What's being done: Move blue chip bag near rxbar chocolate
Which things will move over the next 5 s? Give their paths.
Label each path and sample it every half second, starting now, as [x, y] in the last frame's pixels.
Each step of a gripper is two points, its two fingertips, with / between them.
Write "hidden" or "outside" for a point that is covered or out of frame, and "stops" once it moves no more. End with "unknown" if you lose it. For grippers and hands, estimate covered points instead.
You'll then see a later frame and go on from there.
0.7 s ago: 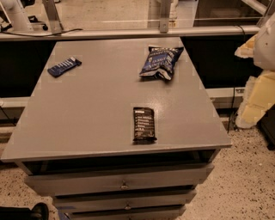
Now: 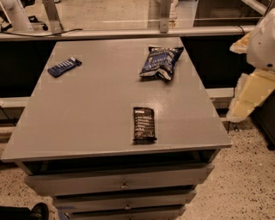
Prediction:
blue chip bag: [161, 63] [161, 63] [161, 63] [161, 63] [161, 63] [161, 62] [159, 61] [158, 60] [163, 62] [172, 68] [180, 81]
robot gripper with yellow fingers: [228, 119]/[230, 49] [202, 102]/[214, 39] [183, 88]/[204, 34] [168, 78]/[196, 34] [159, 77]/[186, 42] [155, 76]/[176, 51] [158, 72]/[170, 58] [160, 70]/[165, 64] [166, 70]/[171, 64] [177, 75]/[182, 68] [189, 91]/[193, 82]

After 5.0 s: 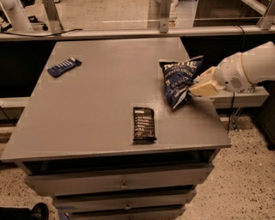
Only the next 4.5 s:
blue chip bag: [180, 81] [179, 93] [174, 103] [169, 109] [168, 111] [167, 114] [169, 113] stops
robot gripper with yellow fingers: [189, 91]/[193, 82] [189, 105]/[192, 95] [186, 113]/[190, 102] [184, 118]/[187, 106] [183, 122]/[186, 109] [185, 131]/[181, 109] [199, 144]/[179, 96] [214, 130]/[196, 74] [226, 114]/[213, 53] [233, 102]/[225, 39]

